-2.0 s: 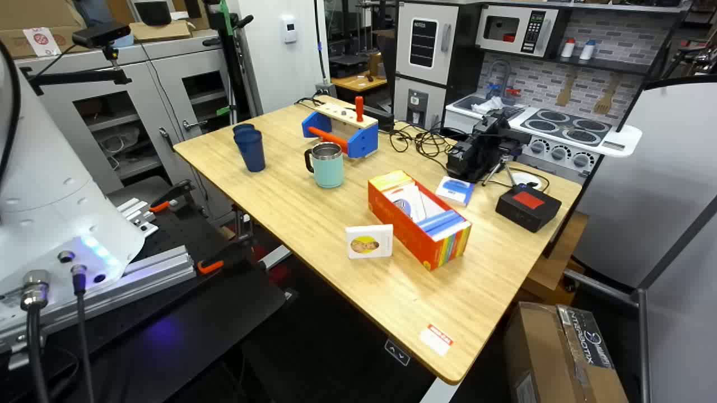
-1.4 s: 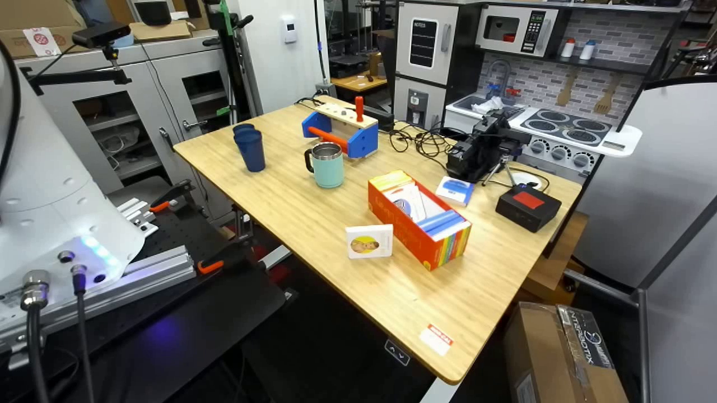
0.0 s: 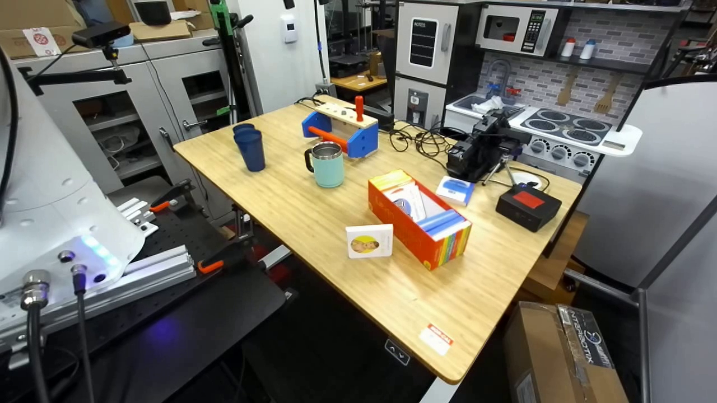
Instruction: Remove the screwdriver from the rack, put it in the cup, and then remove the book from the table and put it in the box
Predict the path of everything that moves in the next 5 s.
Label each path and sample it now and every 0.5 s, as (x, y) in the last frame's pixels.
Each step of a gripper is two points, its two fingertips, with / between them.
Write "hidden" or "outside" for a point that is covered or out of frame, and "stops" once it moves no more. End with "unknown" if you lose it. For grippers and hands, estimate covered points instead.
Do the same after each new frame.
gripper: (325, 2)/(293, 7) (352, 12)/(322, 13) (353, 21)/(322, 20) (357, 33)/(328, 31) (376, 74)/(349, 67) (374, 78)/(347, 69) (361, 89)/(335, 80) (364, 97)/(339, 89) (365, 106)/(342, 98) (367, 111)/(348, 105) (363, 112)/(356, 109)

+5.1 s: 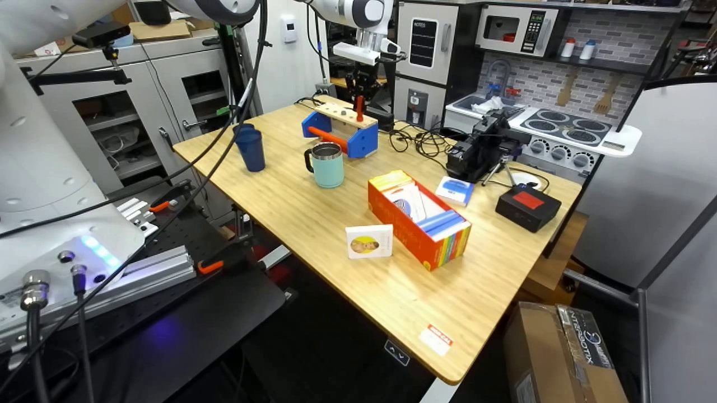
red-handled toy screwdriver: (360, 113) (358, 100) (352, 85) (343, 82) (330, 102) (320, 114) (308, 118) (299, 118) (301, 107) (312, 118) (323, 137)
gripper: (363, 111)/(356, 109) (365, 94)/(358, 92) (363, 64)/(355, 62) (346, 83)/(340, 80) (332, 100)/(327, 96) (323, 120)/(318, 116) (318, 127)/(313, 123) (298, 116)/(291, 111) (299, 101)/(292, 97) (315, 114)/(307, 110) (327, 136)/(320, 132)

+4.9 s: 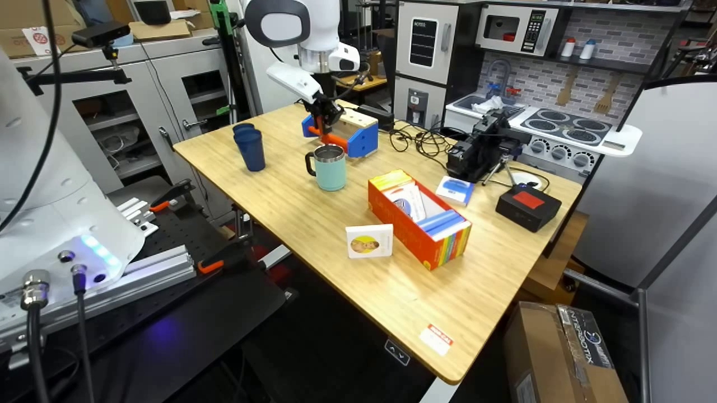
red-handled toy screwdriver: (322, 134) (327, 151) (327, 159) (327, 159) (327, 159) (327, 159) (327, 159) (327, 159) (327, 159) (327, 159) hidden
gripper: (326, 133)/(319, 129) (333, 150)/(323, 143) (334, 150)/(313, 135) (309, 144)/(287, 125) (296, 159)/(283, 134) (283, 165)/(276, 143) (284, 156)/(275, 138) (302, 159)/(299, 140) (334, 186)/(331, 164) (357, 208)/(349, 187) (363, 226)/(354, 203)

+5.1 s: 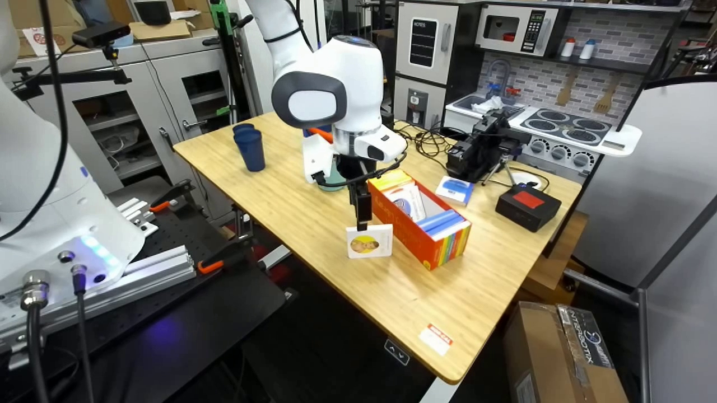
small white picture book: (370, 242) (370, 242) (370, 239) (372, 236) (379, 211) (417, 156) (412, 132) (411, 129) (414, 121) (414, 125) (411, 144)
gripper: (363, 228)/(354, 205) (358, 247)/(352, 223) (358, 244)/(355, 232) (361, 240)/(361, 236) (362, 215)/(361, 212) (409, 164)/(405, 162) (404, 138)/(400, 137) (403, 140)/(399, 139) (412, 129)/(407, 128) (414, 134)/(409, 133) (408, 156)/(403, 154)

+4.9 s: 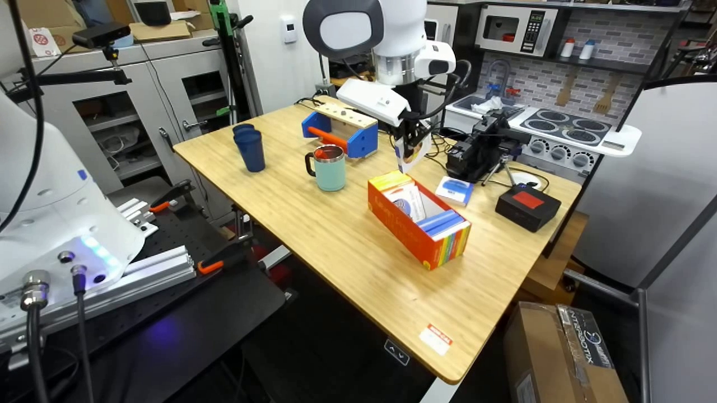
small white picture book: (412, 143) (404, 152) (402, 163) (420, 157) (420, 156) (418, 160) (417, 169) (420, 180) (421, 189) (419, 198) (418, 203)
gripper: (410, 154)/(405, 152) (398, 161)/(393, 158) (397, 174)/(392, 171) (415, 163)/(410, 161) (415, 163)/(410, 161) (413, 166)/(408, 163) (406, 183)/(402, 180) (412, 192)/(407, 189) (415, 196)/(411, 193) (414, 206)/(409, 202) (421, 211)/(404, 197)

